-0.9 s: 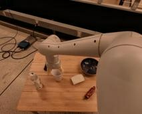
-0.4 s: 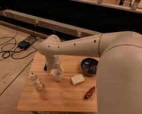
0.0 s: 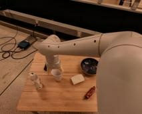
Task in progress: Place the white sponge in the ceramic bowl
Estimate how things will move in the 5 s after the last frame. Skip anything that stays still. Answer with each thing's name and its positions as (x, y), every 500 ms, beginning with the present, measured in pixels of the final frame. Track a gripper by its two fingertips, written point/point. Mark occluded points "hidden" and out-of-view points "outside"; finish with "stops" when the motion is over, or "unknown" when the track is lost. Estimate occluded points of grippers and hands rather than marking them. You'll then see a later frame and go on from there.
white sponge: (78, 79) (78, 79) (78, 79) (78, 79) (78, 79) (78, 79) (78, 79) (78, 79) (77, 79) (77, 79) (73, 77)
robot's right gripper: (49, 75)/(63, 74) (49, 75)/(63, 74) (49, 75)/(63, 74) (51, 75)/(64, 73) (60, 73)/(74, 73) (69, 74)/(82, 77) (74, 76)/(86, 80) (75, 76)/(87, 80) (75, 76)/(86, 80) (75, 77)/(82, 80) (75, 77)/(76, 77)

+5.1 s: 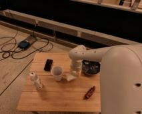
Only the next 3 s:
white sponge: (72, 77) (73, 70) (85, 67) (91, 67) (94, 67) (93, 66) (90, 66)
robot's right gripper: (75, 76)/(76, 76) (76, 70)/(77, 70) (89, 66)/(90, 67) (95, 67)/(99, 68) (92, 64)/(105, 70) (91, 63)/(104, 69) (89, 61)/(102, 68)

